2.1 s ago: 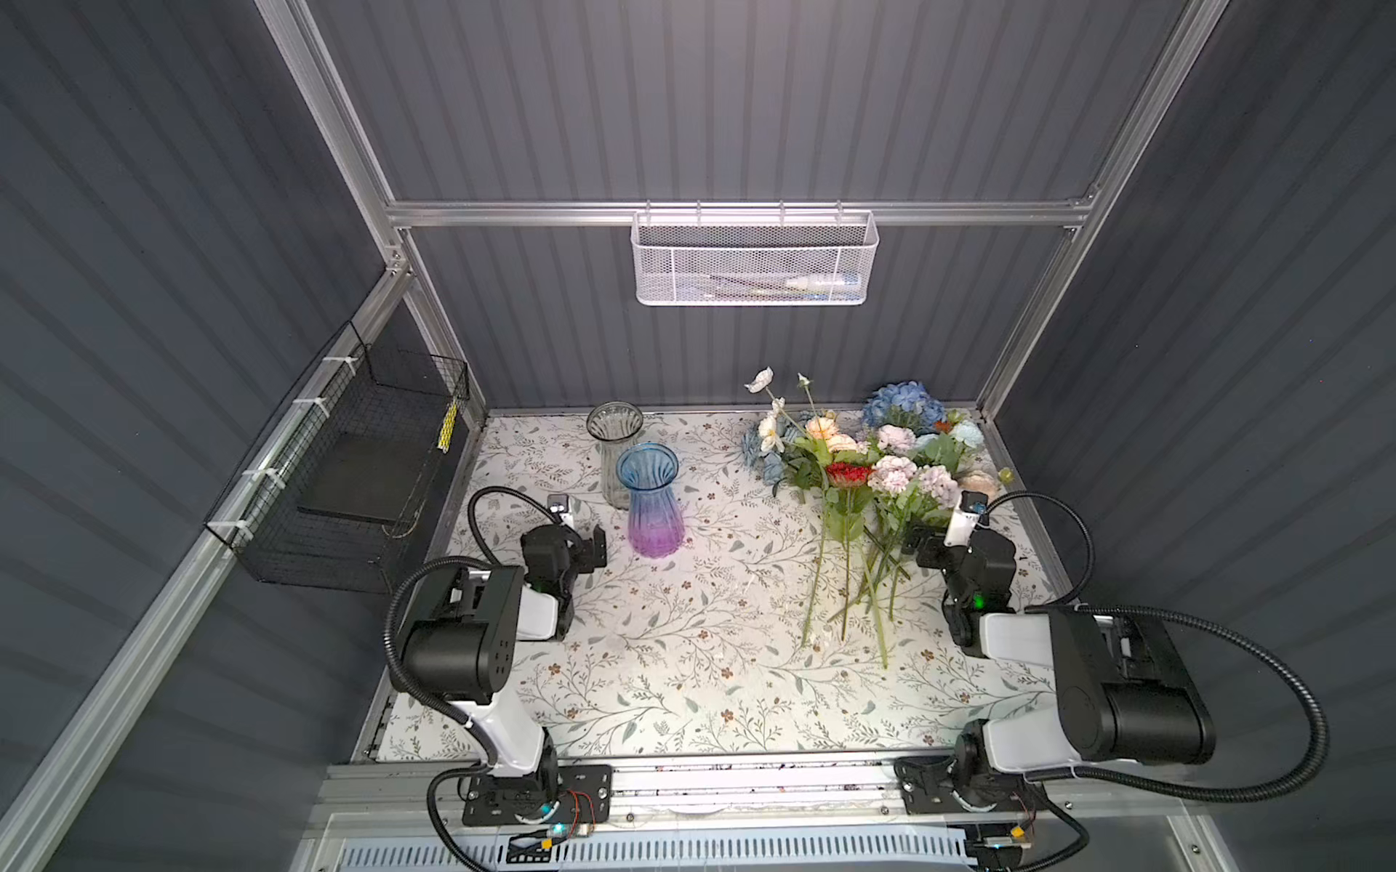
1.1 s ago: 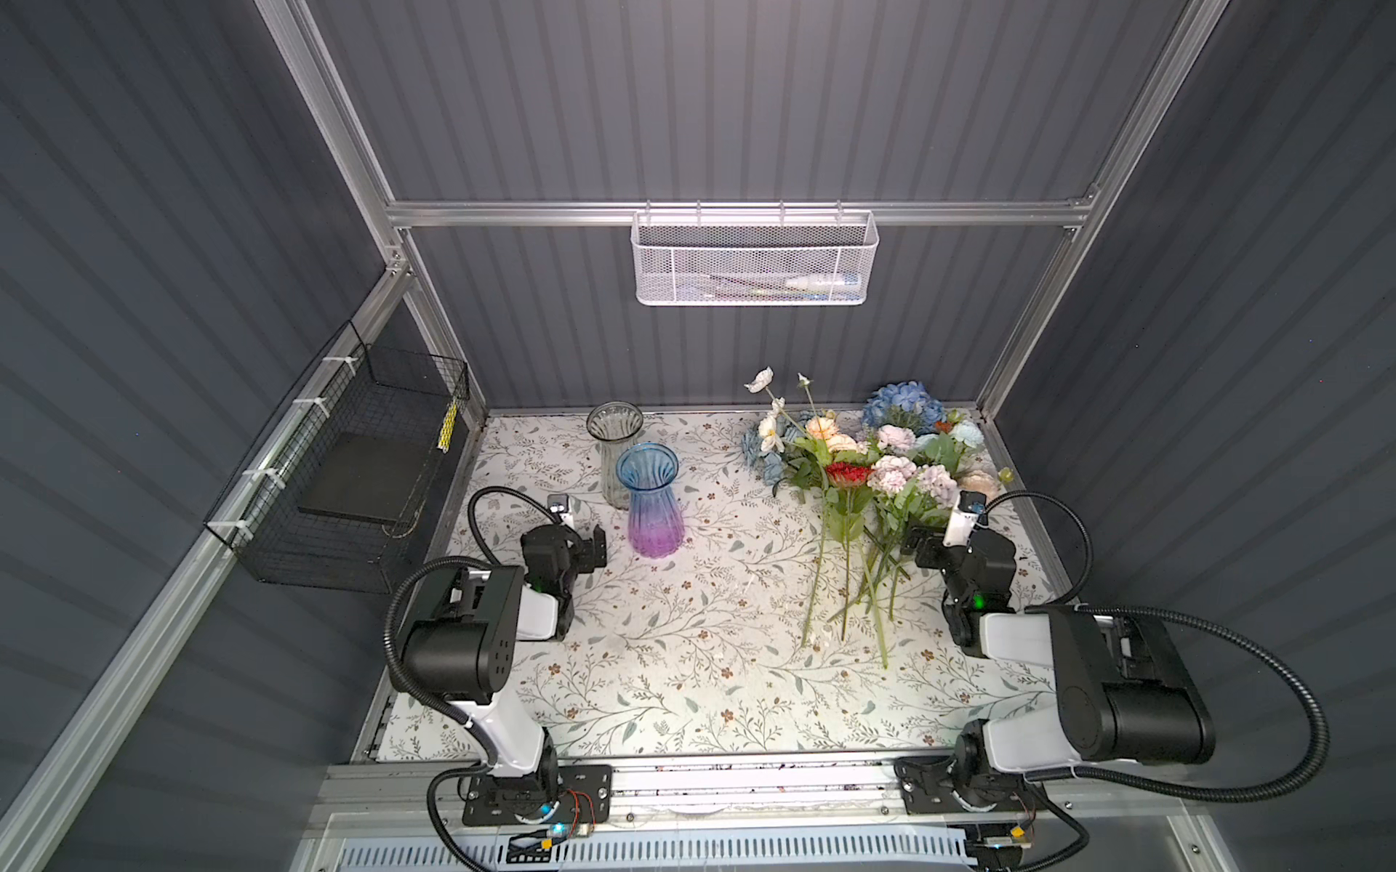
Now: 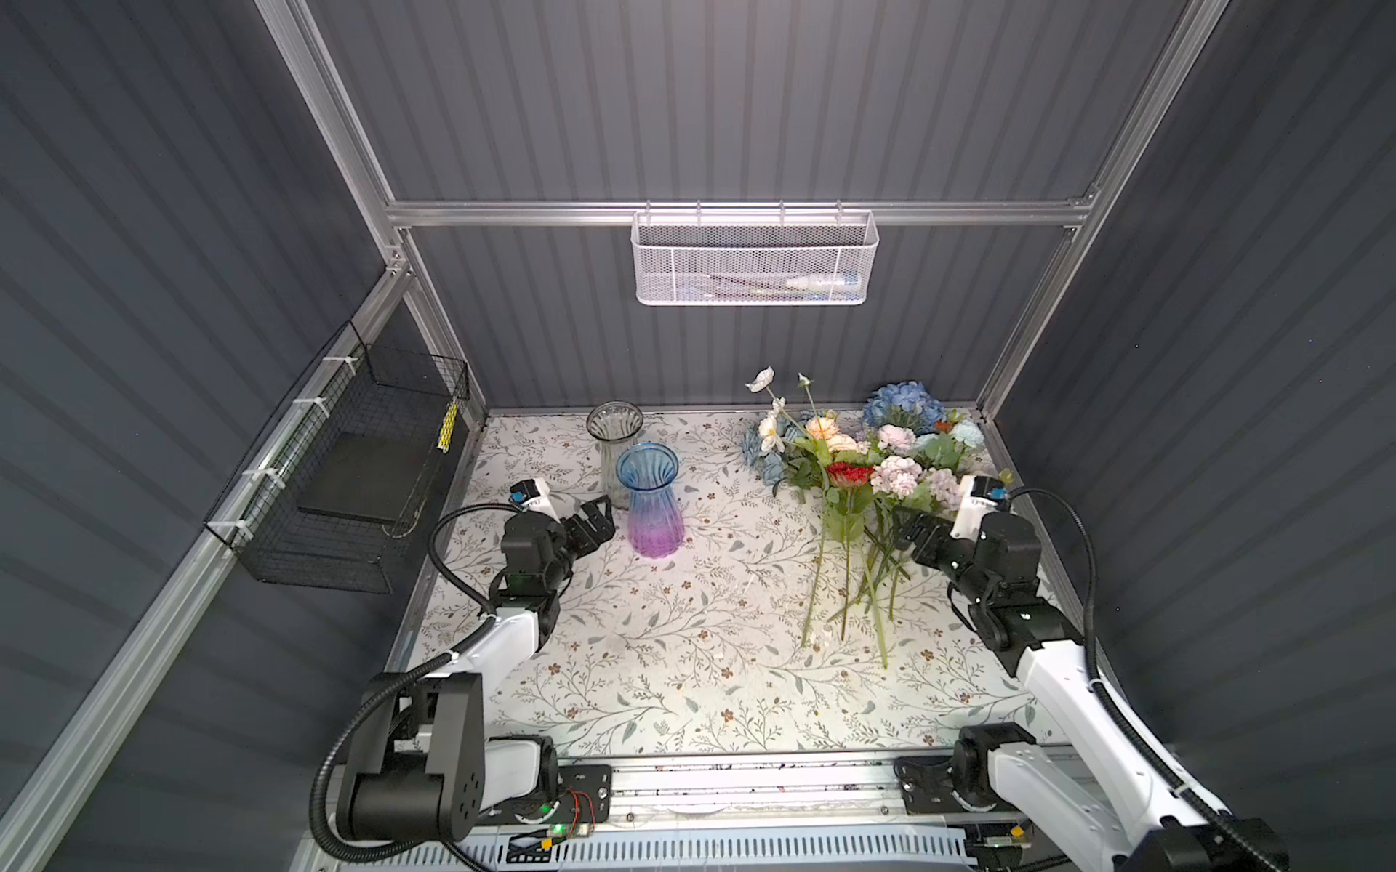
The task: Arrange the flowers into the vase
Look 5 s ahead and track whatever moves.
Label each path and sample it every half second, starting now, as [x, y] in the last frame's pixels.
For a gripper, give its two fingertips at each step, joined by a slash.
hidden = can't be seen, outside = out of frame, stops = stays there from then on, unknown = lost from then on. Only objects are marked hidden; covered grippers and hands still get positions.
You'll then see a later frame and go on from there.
blue and purple glass vase: [650, 499] [654, 499] [695, 499] [742, 506] stops
red flower: [846, 519] [846, 519] [846, 519] [846, 519] [847, 519] [848, 519] [868, 484] [844, 450] [788, 420] [733, 390] [731, 410]
robot's left gripper: [566, 519]/[607, 499] [603, 508]/[634, 480] [642, 509]/[672, 484] [678, 516]/[710, 495] [660, 508]/[696, 489] [655, 516]/[693, 497] [654, 517]/[693, 499] [639, 488]/[678, 472] [625, 483]/[663, 468] [662, 468]/[695, 474] [704, 440]/[731, 449]
robot's right gripper: [896, 509]/[938, 524] [854, 498]/[898, 505] [863, 503]/[907, 505] [857, 524]/[874, 527] [840, 561]/[853, 565] [841, 571]/[849, 573] [853, 555]/[855, 555] [864, 454]/[866, 454] [771, 399]/[772, 399] [732, 433]/[733, 432] [741, 473]/[742, 472]

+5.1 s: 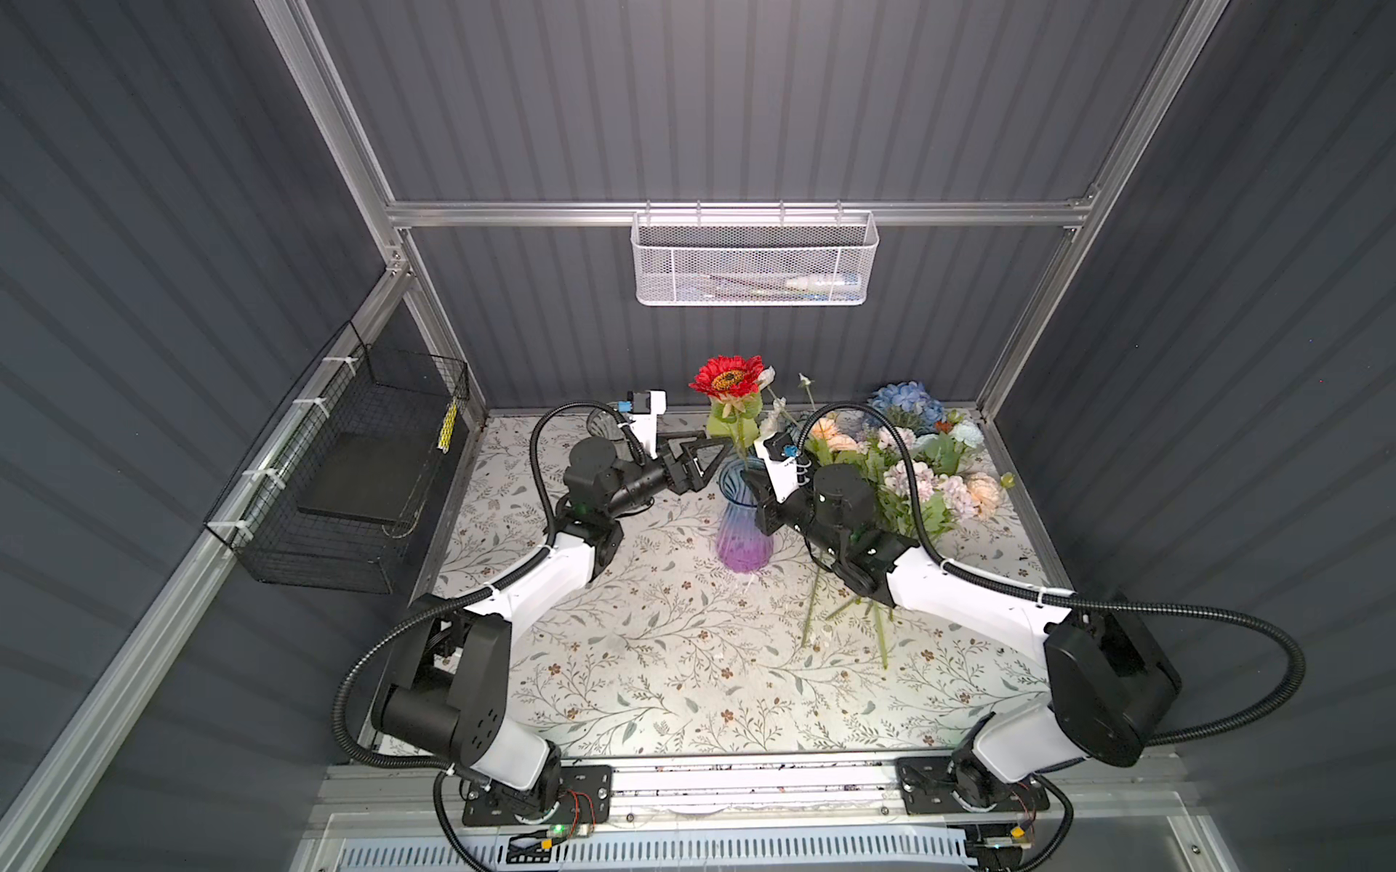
red flower: [733, 416] [726, 412] [722, 407] [731, 424] [749, 456] stops
white poppy stem: [818, 484] [818, 484] [818, 484] [818, 484] [818, 484] [819, 483] [819, 482] [820, 482] [822, 479] [831, 473] [867, 428]
robot's left gripper: [706, 434]/[732, 441] [729, 426]/[741, 432] [734, 426]/[735, 427] [733, 446]/[737, 448] [727, 460]/[750, 470] [695, 454]/[739, 467] [631, 484]/[675, 474] stops
robot's right gripper: [741, 473]/[743, 472] [738, 472]/[740, 470] [736, 474]/[740, 470] [742, 477]/[782, 451] [817, 481]/[857, 471] [851, 517]/[875, 515] [845, 534]/[862, 533] [850, 538]/[856, 538] [846, 537]/[861, 537] [850, 534]/[853, 534] [875, 503]/[877, 503]

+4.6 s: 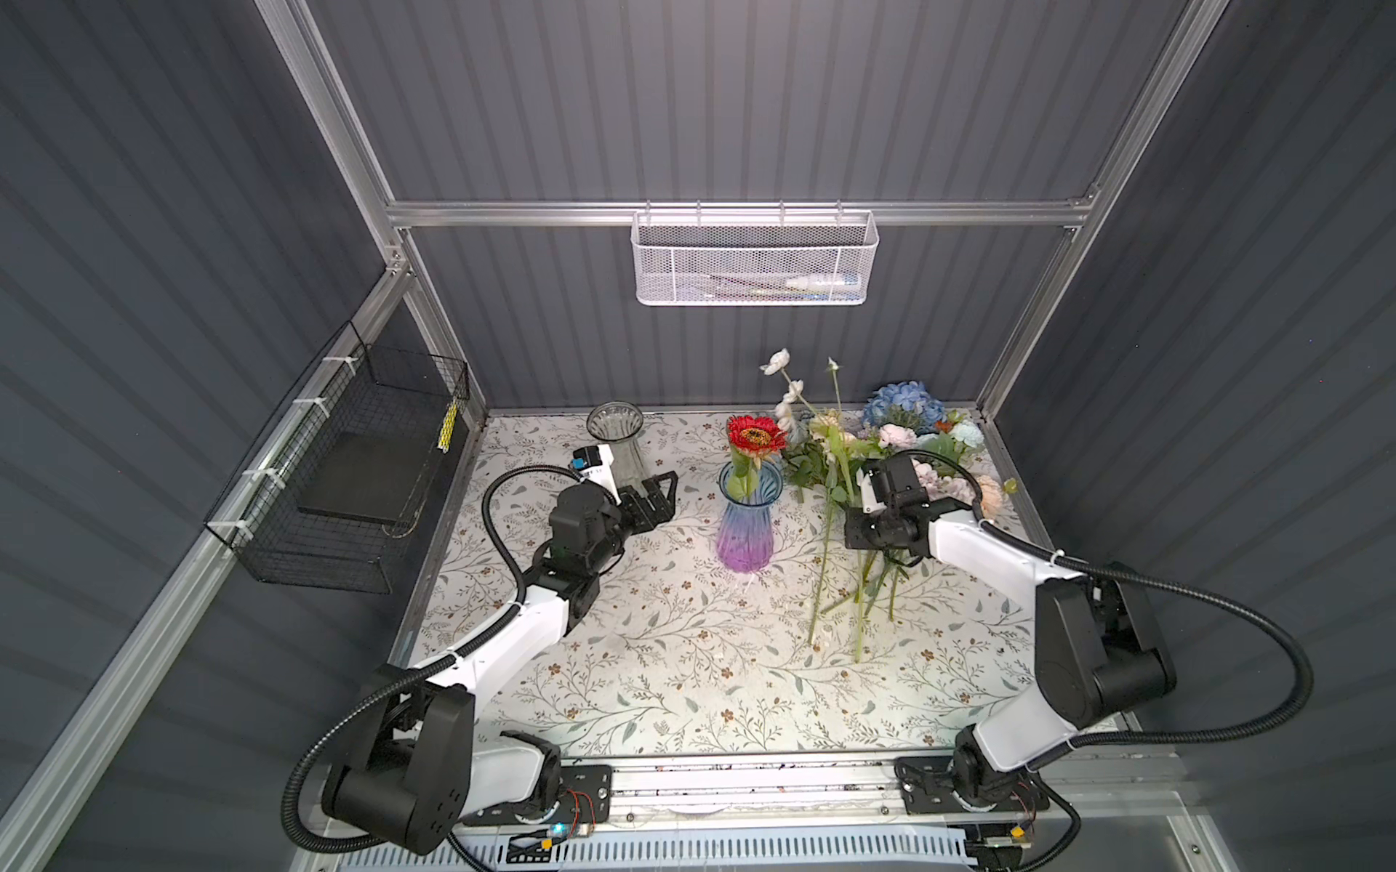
white poppy stem: [831, 471] [872, 422] [877, 309] [867, 213] [780, 261] [702, 334] [692, 369] [682, 401] [673, 414] [666, 415] [675, 399]
robot's left gripper: [634, 488]/[675, 475] [631, 483]/[672, 470] [642, 480]/[681, 471] [646, 482]/[685, 473] [639, 486]/[679, 479] [649, 483]/[689, 487] [676, 472]/[714, 491] [698, 453]/[735, 476] [692, 434]/[734, 452] [693, 439]/[734, 456] [692, 449]/[734, 464]
robot's right gripper: [852, 531]/[855, 531] [879, 499]/[882, 500] [890, 466]/[893, 466] [828, 387]/[831, 386] [773, 367]/[776, 365] [735, 417]/[737, 415] [729, 456]/[732, 454] [730, 478]/[732, 476] [724, 486]/[739, 473] [749, 504]/[778, 482] [810, 515]/[847, 504]

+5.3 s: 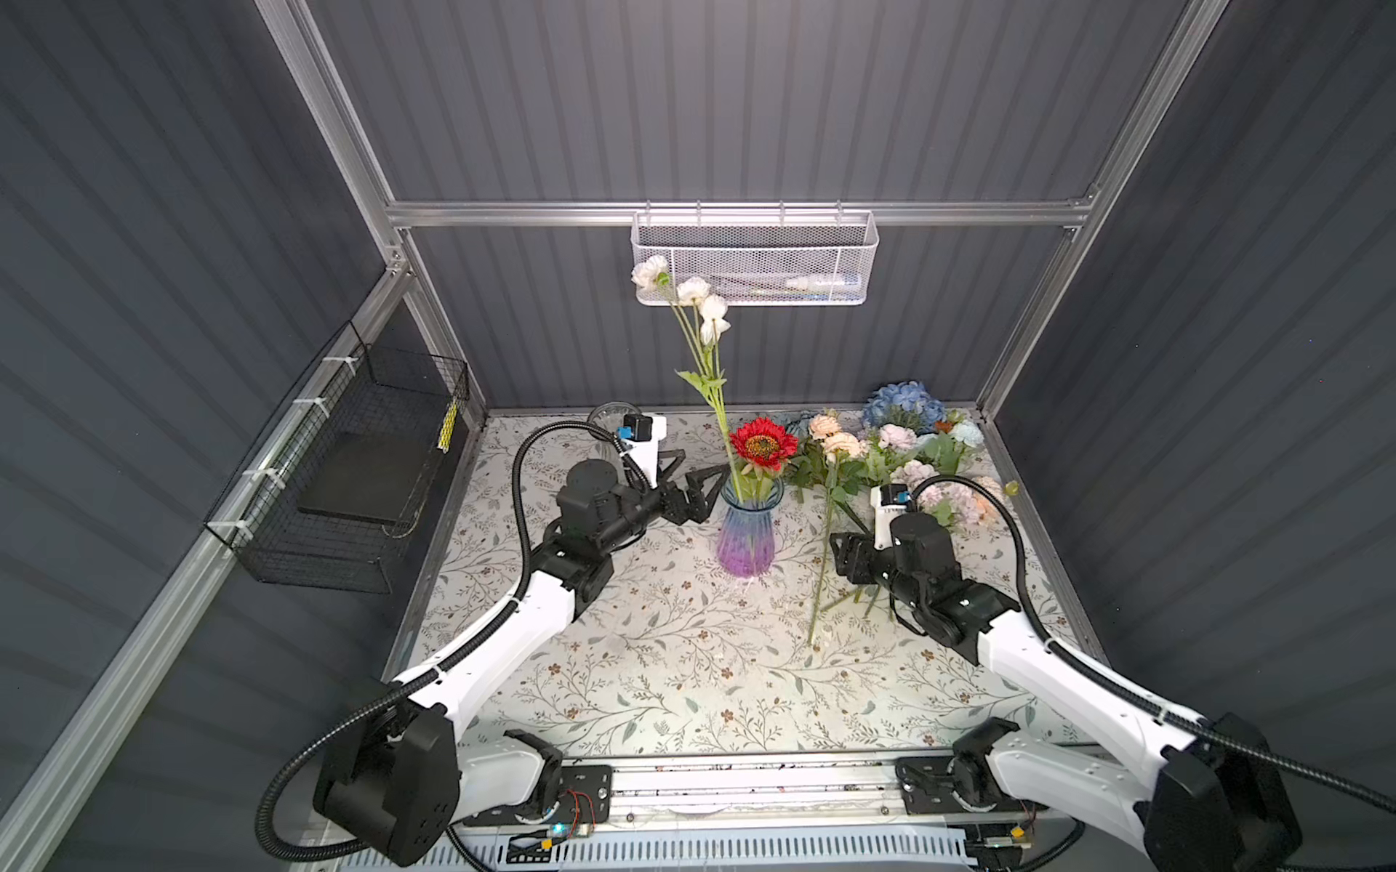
pale peach rose stem: [827, 497] [827, 497] [827, 495] [828, 491] [835, 473] [862, 395] [830, 327] [709, 272] [667, 299] [667, 353] [687, 389]
robot's left gripper: [686, 454]/[729, 469] [673, 463]/[718, 476] [671, 466]/[716, 478] [670, 469]/[715, 480] [669, 475]/[713, 484] [651, 479]/[693, 481] [642, 487]/[681, 483] [633, 494]/[673, 487] [634, 494]/[673, 488] [637, 498]/[677, 494] [658, 477]/[693, 483]
robot's right gripper: [832, 537]/[866, 538] [817, 544]/[842, 550] [814, 536]/[826, 541] [820, 532]/[823, 533] [831, 516]/[833, 516] [870, 479]/[872, 479] [835, 420]/[837, 419] [741, 395]/[743, 393] [703, 395]/[706, 392] [708, 430]/[711, 427] [726, 459]/[728, 457]

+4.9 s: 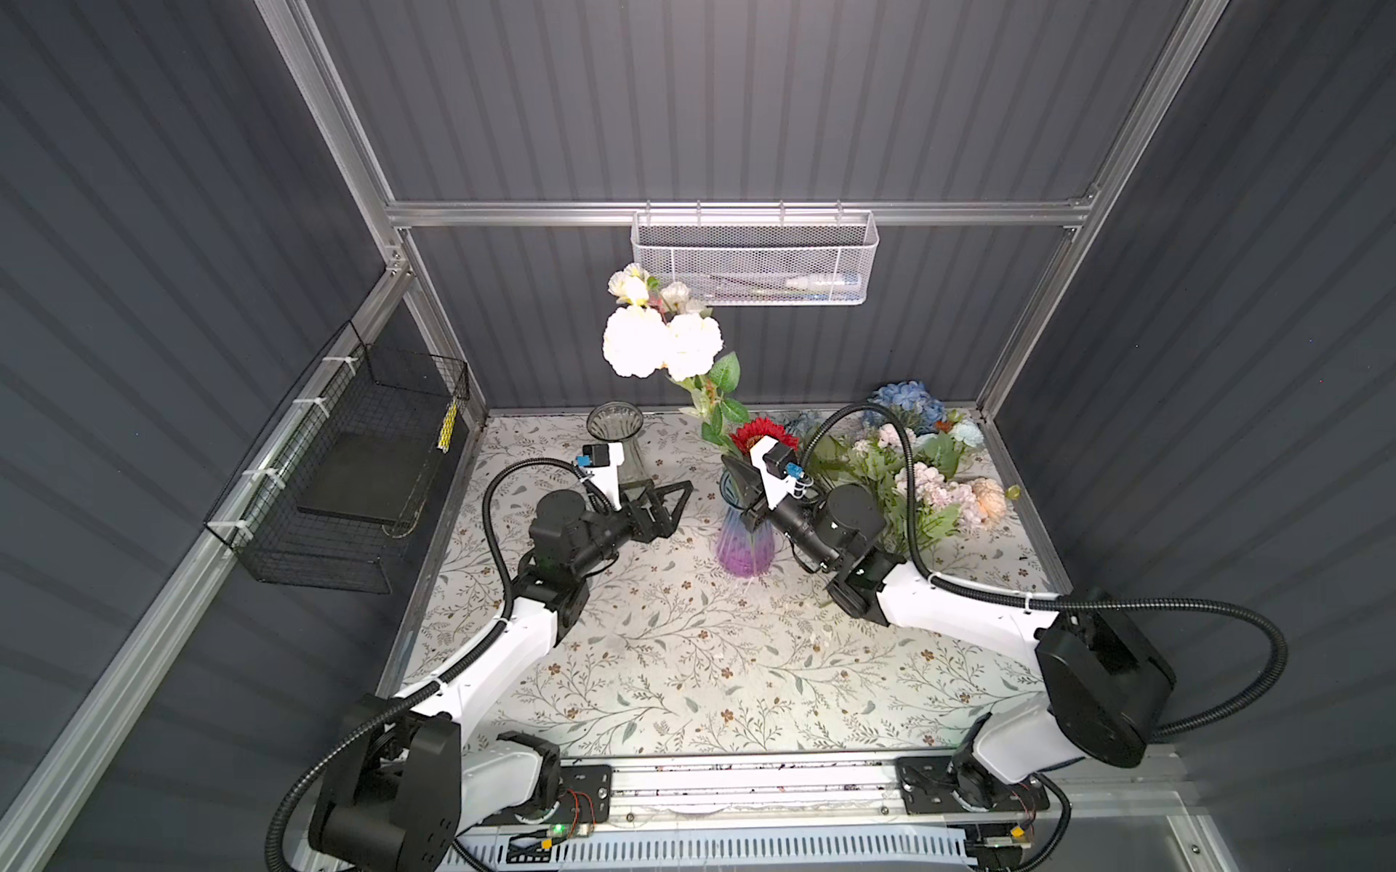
pale peach rose stem: [685, 386] [696, 403] [689, 412] [681, 421] [678, 421] [696, 427] stops
robot's left gripper: [654, 482]/[691, 485] [694, 460]/[723, 476] [704, 453]/[723, 462] [711, 449]/[723, 455] [715, 449]/[719, 451] [724, 460]/[729, 462] [704, 462]/[742, 478] [666, 468]/[715, 478] [620, 498]/[664, 487] [628, 501]/[671, 490] [633, 494]/[674, 483]
robot's right gripper: [722, 457]/[724, 455] [728, 468]/[730, 466] [726, 477]/[728, 475] [723, 485]/[725, 483] [716, 492]/[734, 475] [754, 486]/[784, 462] [826, 481]/[871, 467] [845, 499]/[888, 491] [822, 502]/[852, 492] [823, 517]/[845, 507] [828, 519]/[838, 515]

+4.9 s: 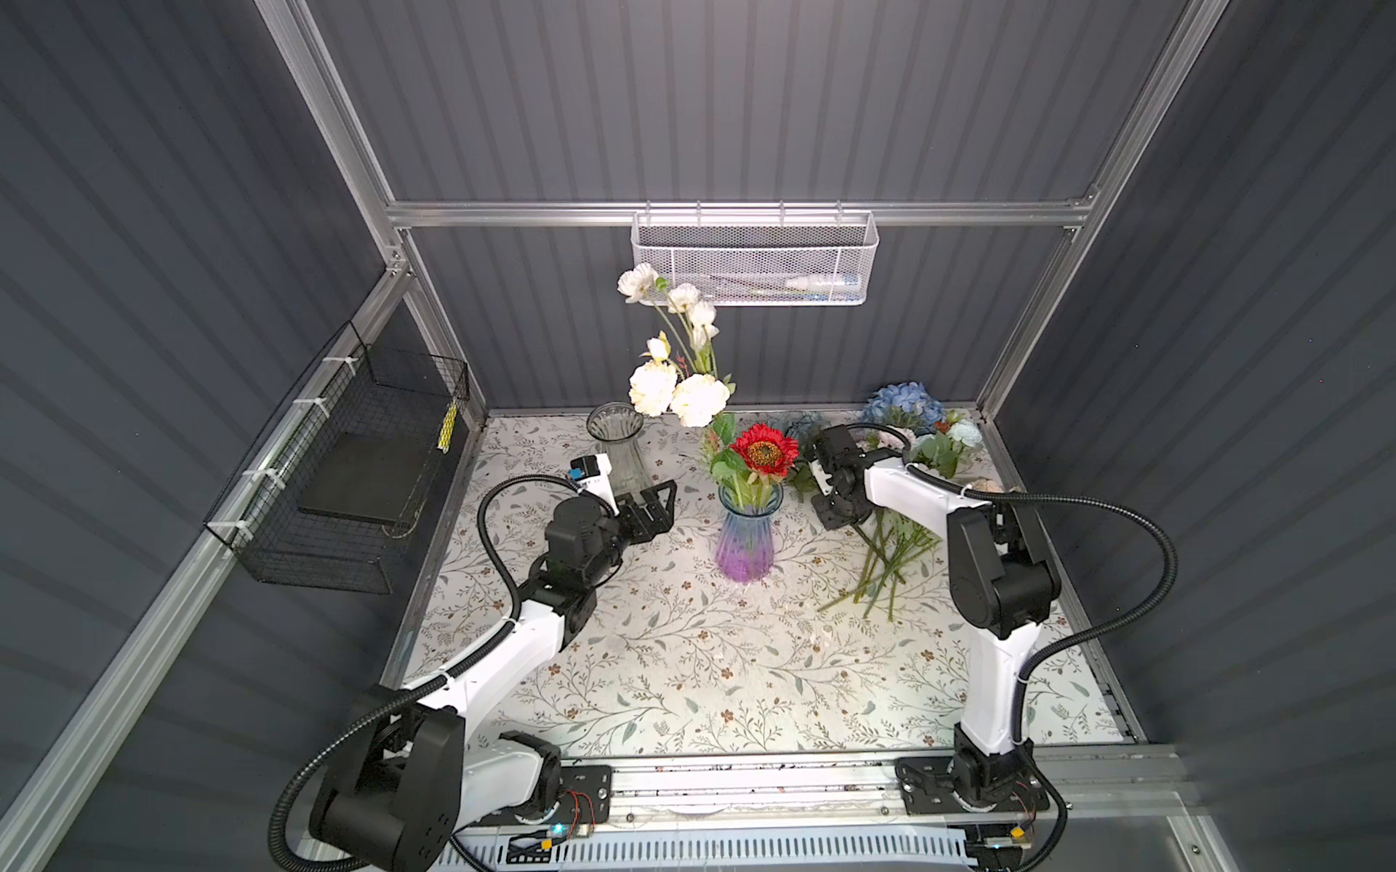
light blue rose bunch: [818, 464] [819, 467] [820, 469] [816, 463] [823, 441] [864, 396] [911, 348] [838, 336] [755, 362] [747, 396] [731, 414]
robot's left gripper: [632, 495]/[674, 484] [633, 493]/[674, 482] [632, 492]/[673, 481] [629, 490]/[671, 479] [629, 489]/[670, 478] [645, 485]/[684, 483] [681, 487]/[716, 498] [694, 463]/[727, 470] stops
robot's right gripper: [831, 517]/[841, 513] [811, 514]/[833, 509] [822, 524]/[848, 515] [832, 520]/[835, 520] [828, 502]/[830, 502] [843, 472]/[845, 472] [876, 447]/[879, 446] [800, 431]/[802, 429] [735, 433]/[737, 430] [730, 455]/[732, 451] [730, 475]/[732, 472]

